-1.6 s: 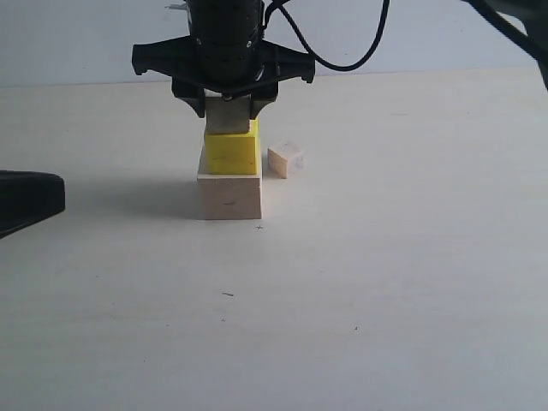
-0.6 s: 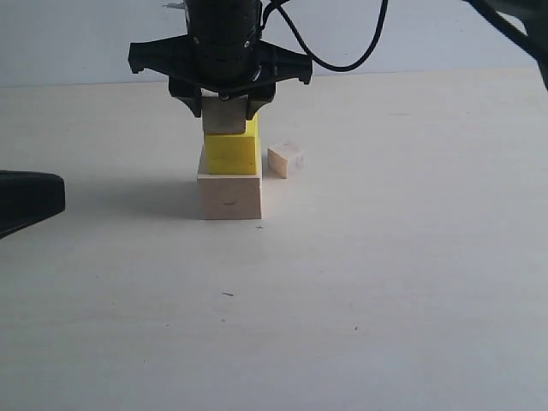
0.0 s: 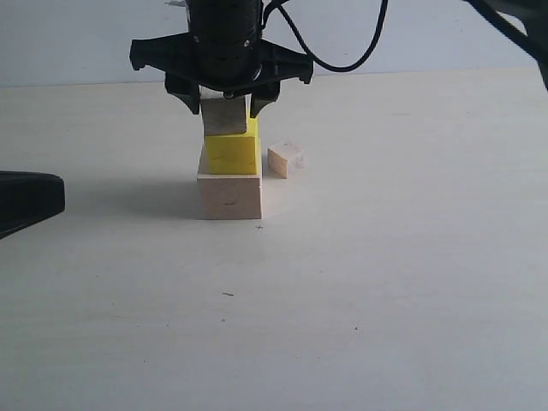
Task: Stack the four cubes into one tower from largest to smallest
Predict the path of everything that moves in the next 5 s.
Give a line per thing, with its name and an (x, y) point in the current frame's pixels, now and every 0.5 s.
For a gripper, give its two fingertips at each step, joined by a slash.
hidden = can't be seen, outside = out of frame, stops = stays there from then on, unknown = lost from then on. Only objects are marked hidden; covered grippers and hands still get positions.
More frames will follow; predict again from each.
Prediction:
robot's left gripper: (69, 191)/(69, 191) (69, 191)/(69, 191) (69, 191)/(70, 191) (69, 192)/(70, 192) (69, 192)/(70, 193) (50, 201)/(51, 201) (32, 225)/(33, 226) (30, 236)/(31, 237) stops
robot's right gripper: (196, 107)/(252, 112) (197, 99)/(253, 106) (194, 105)/(250, 112) (192, 80)/(251, 88) outside (391, 40)/(391, 40) (308, 116)/(319, 108) (287, 153)/(316, 132) (277, 153)/(307, 131) (276, 157)/(307, 134) (276, 171)/(306, 149)

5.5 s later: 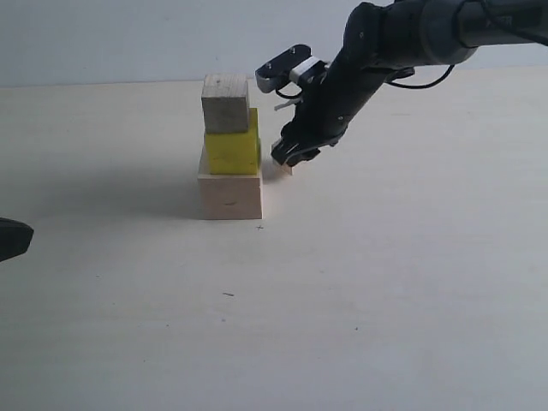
small wooden cube: (290, 156) (345, 76) (301, 38) (239, 17) (234, 23) (235, 25) (244, 23) (242, 19) (237, 15) (217, 33) (239, 55)
robot's left gripper: (30, 237)/(31, 238) (30, 239)/(31, 239) (35, 251)/(36, 251) (35, 249)/(36, 249) (33, 247)/(34, 248) (33, 248)/(34, 248) (33, 248)/(34, 248) (33, 248)/(34, 248) (33, 246)/(34, 246) (35, 245)/(35, 245) (38, 239)/(38, 240)
robot's right gripper: (285, 164)/(305, 148) (341, 87)/(362, 68) (313, 48)/(322, 24) (234, 20)/(267, 2) (224, 20)/(256, 4) (235, 59)/(246, 29) (253, 37)/(263, 11) (240, 28)/(251, 4) (225, 10)/(262, 12) (197, 28)/(242, 32) (217, 50)/(260, 53)

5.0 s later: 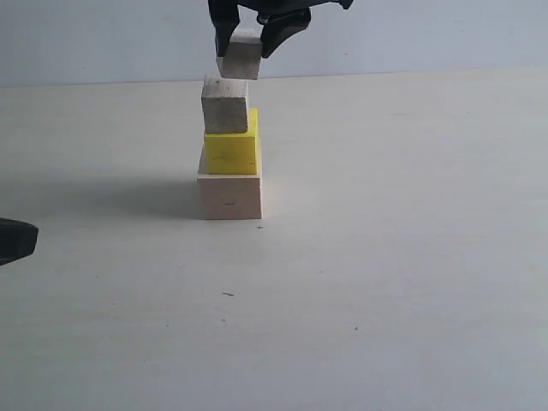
small wooden cube: (239, 55) (228, 47) (227, 53) (229, 61) (230, 67) (229, 69) (225, 72) stops
robot's left gripper: (38, 239)/(38, 240) (50, 249)/(50, 249) (63, 260)/(63, 261) stops
robot's right gripper: (217, 50)/(260, 53) (202, 38)/(248, 42) (202, 57)/(247, 60) (205, 56)/(250, 59) (206, 66)/(250, 68) (206, 66)/(250, 68) (196, 68)/(248, 72) (198, 66)/(250, 71) (194, 54)/(245, 61) stops

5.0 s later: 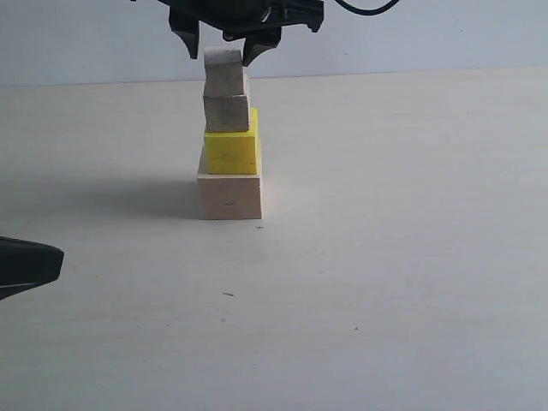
small wooden cube: (223, 71) (223, 71) (223, 70) (224, 64) (225, 54) (225, 54) (223, 55) (224, 62) (225, 68) stops
robot's right gripper: (194, 52)/(245, 61) (199, 53)/(246, 61) (200, 59)/(245, 66) (200, 51)/(245, 58) (201, 41)/(247, 51) (202, 42)/(247, 51) (200, 43)/(245, 52) (202, 52)/(247, 60) (202, 52)/(247, 60) (195, 52)/(250, 63) (190, 58)/(247, 70)

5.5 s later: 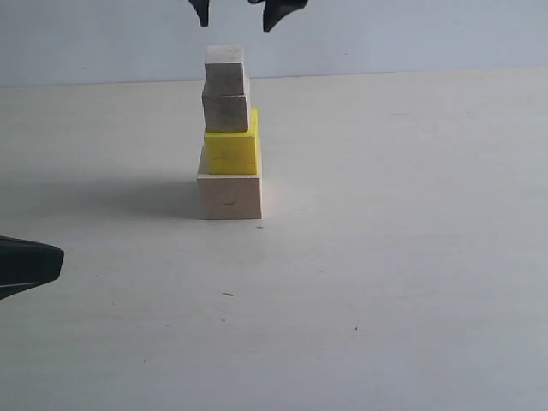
robot's left gripper: (64, 263)/(65, 263) (64, 262)/(65, 263) (57, 261)/(57, 261) (51, 261)/(52, 261) (49, 260)/(50, 260) (49, 259)/(49, 259) (49, 254)/(50, 254) stops
robot's right gripper: (202, 20)/(264, 27) outside outside (328, 123)/(328, 123) (281, 156)/(281, 156) (276, 152)/(276, 152) (272, 139)/(272, 140) (265, 151)/(265, 151) (261, 150)/(261, 150) (259, 151)/(260, 151) (268, 164)/(268, 164)

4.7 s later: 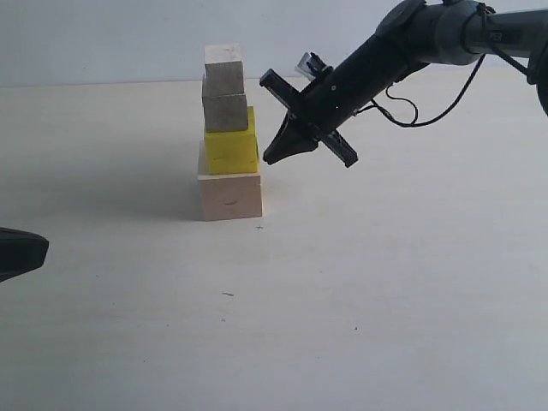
robot's right gripper: (264, 159)/(264, 159) (282, 153)/(282, 153) (285, 188)/(285, 188) (270, 181)/(270, 181) (263, 183)/(263, 183) (262, 183)/(262, 183) (261, 185)/(261, 185) (261, 186)/(261, 186) (261, 186)/(261, 186) (260, 189)/(260, 189) (285, 178)/(285, 178)

